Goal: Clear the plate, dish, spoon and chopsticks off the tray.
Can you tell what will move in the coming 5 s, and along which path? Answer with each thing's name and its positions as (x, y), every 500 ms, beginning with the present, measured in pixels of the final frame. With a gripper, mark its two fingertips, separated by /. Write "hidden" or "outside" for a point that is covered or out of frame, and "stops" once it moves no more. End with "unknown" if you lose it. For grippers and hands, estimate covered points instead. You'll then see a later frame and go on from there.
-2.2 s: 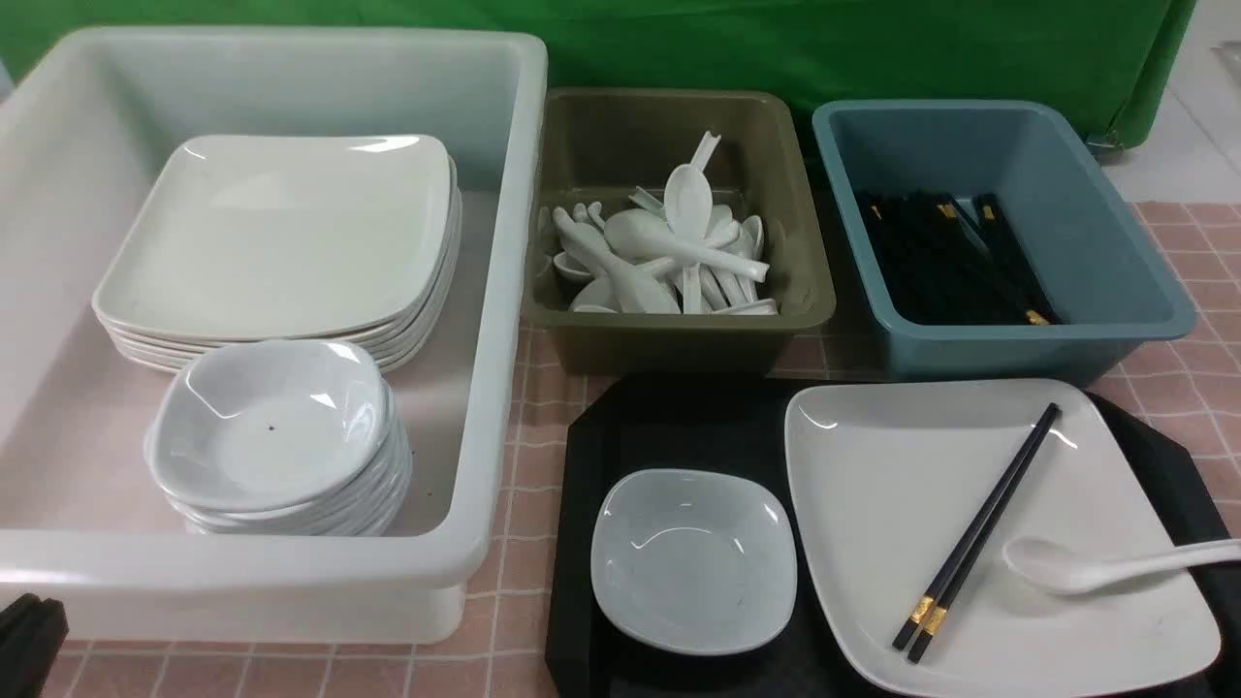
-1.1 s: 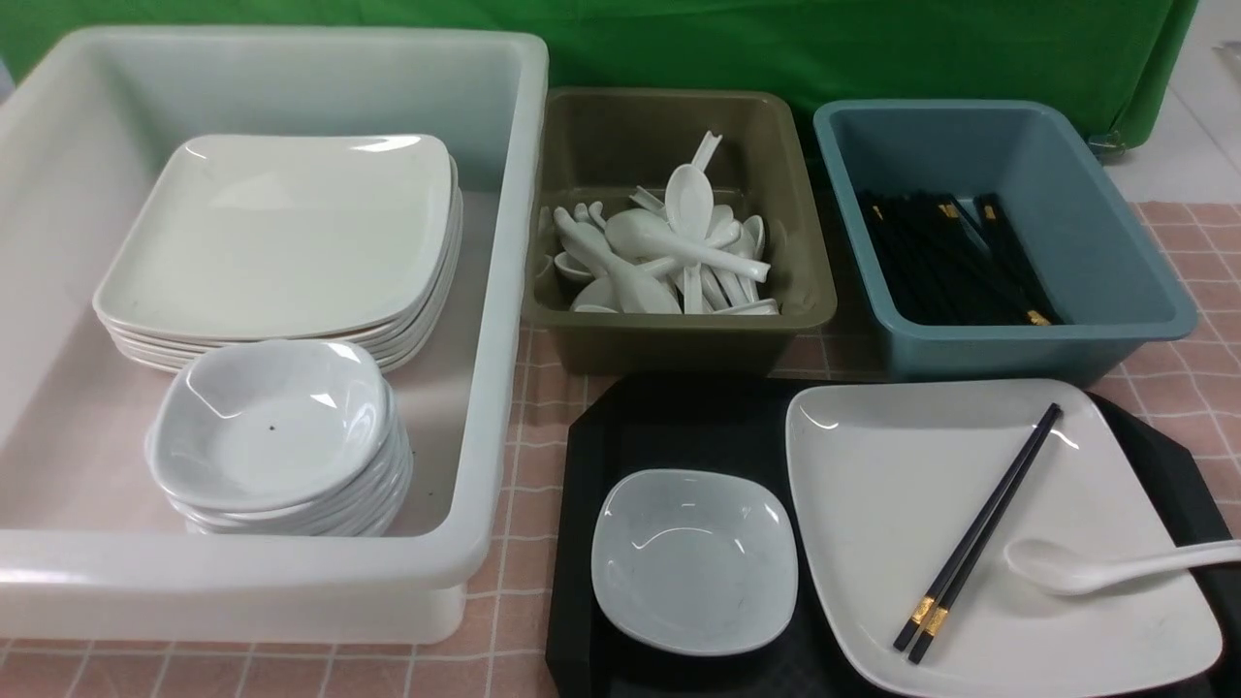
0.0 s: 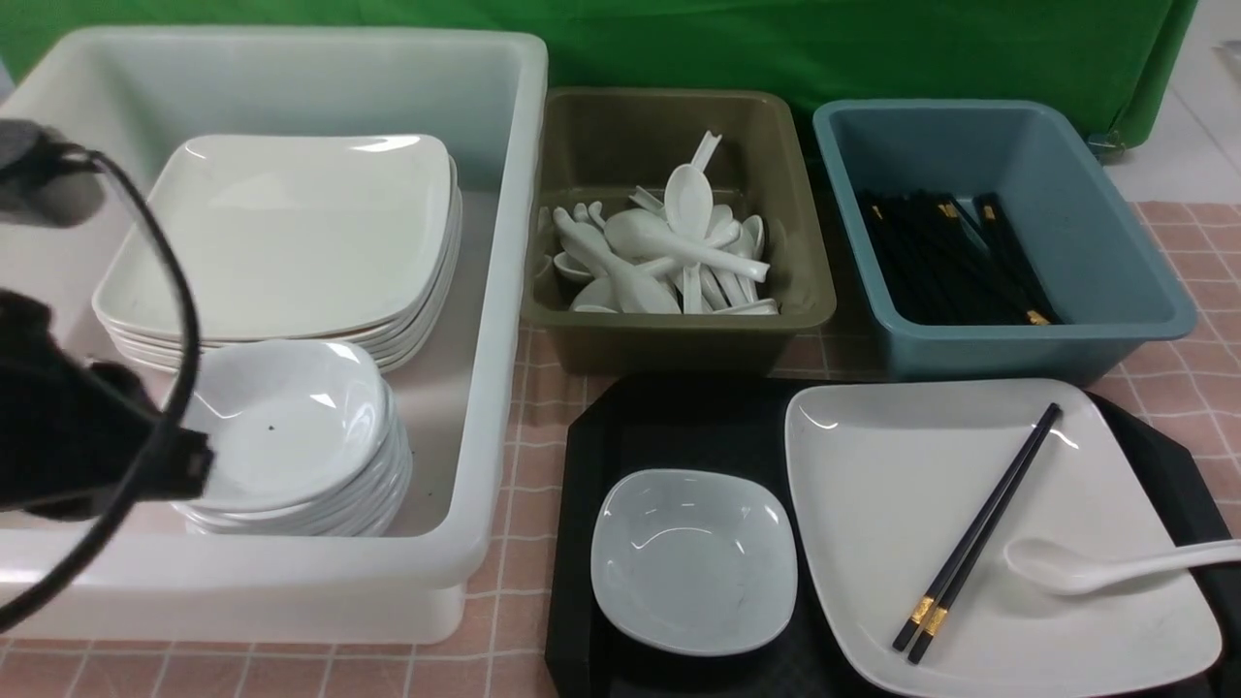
white soup spoon: (1117, 564) (1117, 564) (1117, 564) (1129, 615) (1007, 343) (721, 178) (626, 237) stops
pair of black chopsticks with gold bands: (977, 531) (977, 531) (977, 531) (977, 531) (977, 531) (977, 531) (977, 531) (977, 531) (983, 534) (1022, 536) (1056, 420)
robot's left gripper: (194, 458)/(197, 459) (686, 544)/(686, 544) (813, 433)/(814, 435) (806, 429)/(808, 431) (598, 239)/(599, 239) (517, 254)/(519, 254) (540, 342)/(541, 343) (684, 479)/(685, 481) (686, 466)/(688, 467) (685, 469)/(686, 470) (761, 302)/(762, 303)
robot's right gripper: outside (1116, 576)/(1140, 561) (985, 576)/(1051, 536) (1013, 568)/(1027, 559) (897, 226)/(913, 220) (649, 87)/(676, 83) (847, 110)/(861, 108) (1006, 450)/(1099, 459) (933, 536)/(1018, 548) (983, 568)/(1009, 570) (1057, 414)/(1085, 413)

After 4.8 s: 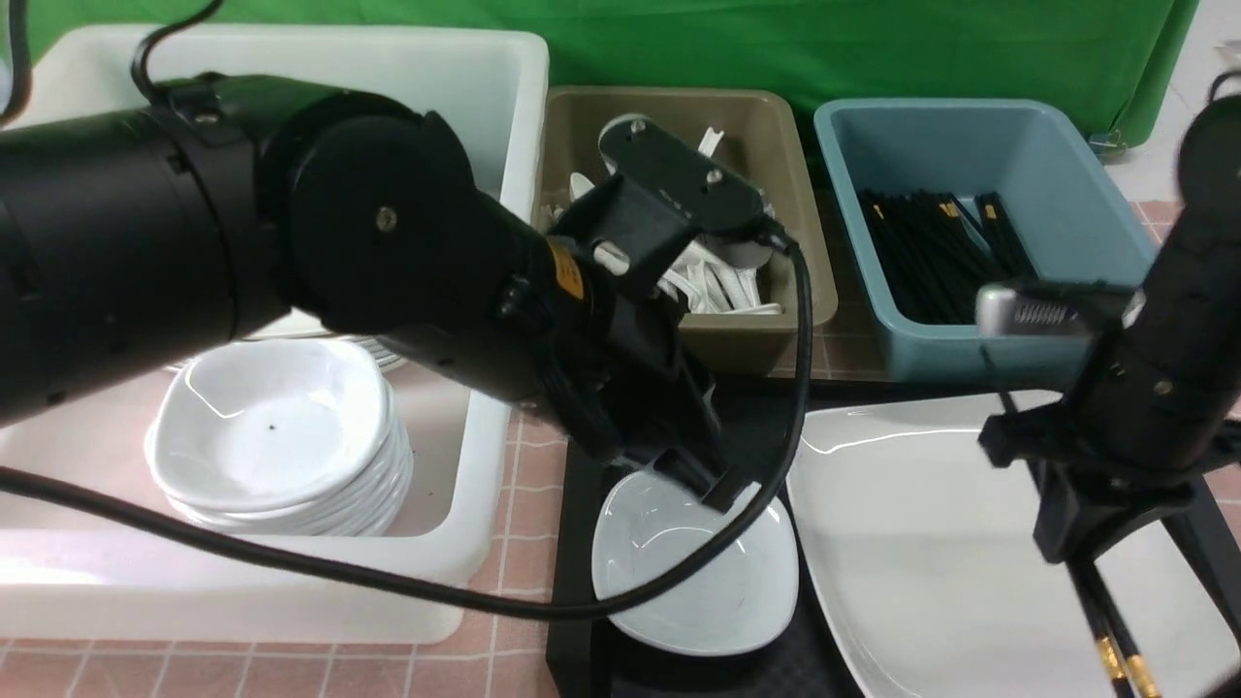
pair of black chopsticks with gold bands: (1067, 535) (1040, 247) (958, 225) (935, 256) stops
small white dish: (694, 560) (694, 560) (694, 560) (694, 560) (694, 560) (694, 563) (688, 564) (685, 368) (229, 246) (262, 367) (275, 415)
robot's left gripper: (702, 435)/(703, 436) (793, 186)/(795, 187) (768, 325)/(770, 326) (711, 415)/(713, 416) (676, 439)/(706, 483) (654, 465)/(686, 521) (650, 475)/(658, 486) (627, 298)/(631, 299) (130, 223)/(134, 222) (112, 405)/(168, 384) (459, 260)/(463, 261)
robot's right gripper: (1039, 554)/(1067, 554) (1042, 141)/(1068, 144) (961, 190)/(1008, 198) (1131, 136)/(1135, 135) (1181, 454)/(1184, 450) (1162, 469)/(1165, 466) (1160, 468)/(1162, 464) (1150, 349)/(1153, 345) (711, 214)/(714, 209) (724, 209)/(727, 204) (1186, 273)/(1192, 270)

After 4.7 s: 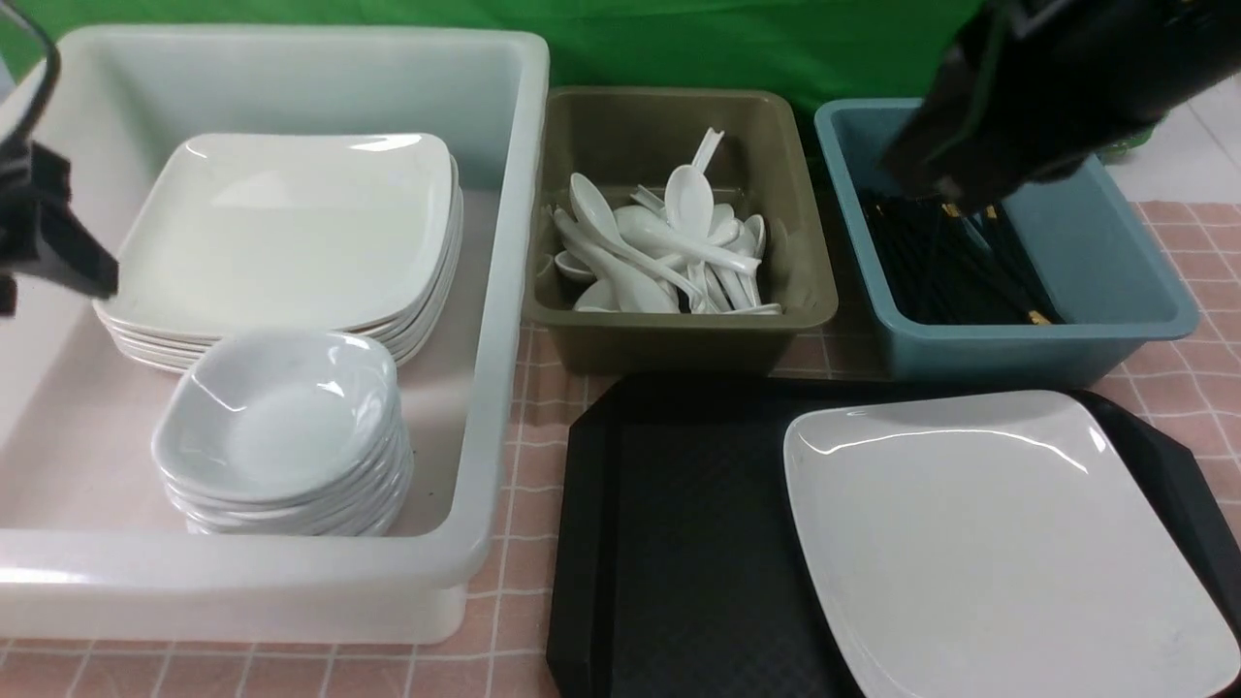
large white square plate: (1002, 549) (1002, 549) (1004, 552) (1006, 558) (990, 548) (901, 461) (804, 305) (522, 109) (286, 68) (217, 133) (275, 200)
robot's left gripper: (27, 296)/(114, 273) (678, 376)/(686, 378) (778, 415)/(853, 447) (802, 441)/(847, 459) (821, 406)/(831, 411) (837, 236)/(842, 239) (741, 76)/(747, 78) outside outside (26, 85)/(30, 80) (96, 231)/(115, 215)
robot's right gripper: (906, 165)/(910, 161) outside outside outside outside outside outside (1124, 101)/(1128, 99) outside (670, 7)/(674, 6) (670, 4)/(674, 3)

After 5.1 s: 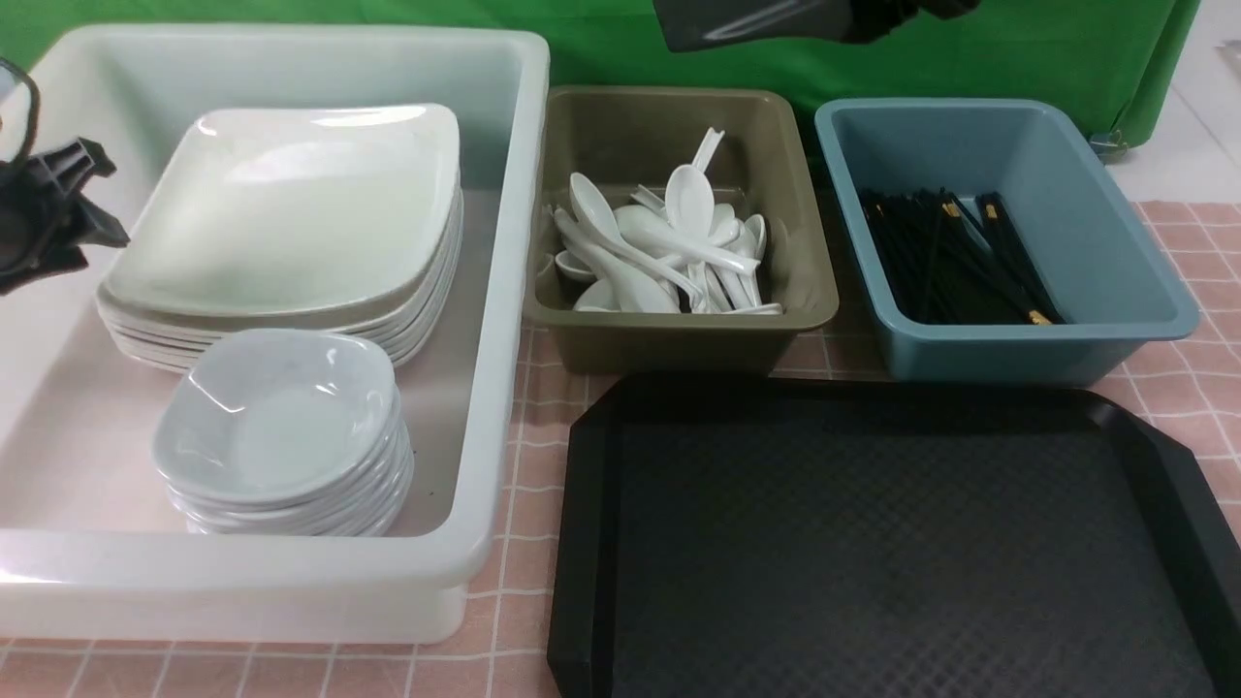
robot's left gripper: (88, 251)/(122, 226) (60, 0)/outside outside (124, 572)/(125, 573) (109, 570)/(111, 571) (47, 523)/(50, 524) (6, 591)/(9, 591) (24, 615)/(28, 615) stops
robot's right gripper: (670, 9)/(674, 8) outside outside outside outside outside outside outside outside outside outside

